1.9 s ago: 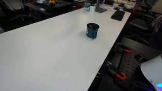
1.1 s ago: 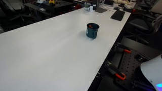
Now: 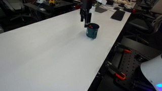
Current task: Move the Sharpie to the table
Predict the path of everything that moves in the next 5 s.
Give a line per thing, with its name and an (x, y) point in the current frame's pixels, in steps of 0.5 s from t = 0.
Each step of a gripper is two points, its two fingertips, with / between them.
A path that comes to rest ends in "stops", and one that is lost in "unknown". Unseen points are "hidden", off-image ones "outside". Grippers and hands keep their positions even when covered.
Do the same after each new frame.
gripper: (82, 21)/(86, 27) (85, 21)/(89, 26) (90, 21)/(93, 26) (90, 24)/(93, 28) (90, 26)/(92, 30) (90, 27)/(93, 31) (90, 23)/(93, 28) (92, 21)/(95, 25) (94, 22)/(98, 26) stops

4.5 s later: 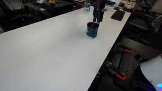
gripper: (94, 22)/(97, 26) (94, 23)/(98, 27) (93, 23)/(97, 27) (92, 24)/(96, 27) (90, 25)/(95, 29) (90, 25)/(94, 29) (90, 25)/(93, 28) (90, 26)/(93, 28) (90, 24)/(93, 27) (91, 24)/(93, 26) (92, 25)/(93, 26)

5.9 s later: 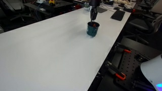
red and white marker: (93, 29) (93, 28) (93, 27) (93, 27) (93, 27) (93, 27) (93, 27) (93, 27) (94, 26) (87, 17) (80, 8)
gripper: (92, 24)/(92, 25) (93, 22)/(95, 24) (94, 20)/(96, 23) (95, 20)/(97, 23) (92, 20)/(93, 23) (88, 22)/(89, 24) (88, 23)/(89, 24) (89, 23)/(89, 24) (90, 22)/(90, 23) (91, 14)/(91, 14) (76, 0)/(77, 1)

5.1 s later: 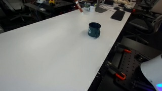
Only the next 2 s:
red and white marker: (79, 7) (67, 14) (62, 22) (65, 30) (67, 34)
gripper: (73, 0)/(74, 0) (56, 8)/(56, 8) (57, 17)/(56, 17) (62, 25)/(61, 25) (66, 28)/(64, 27)

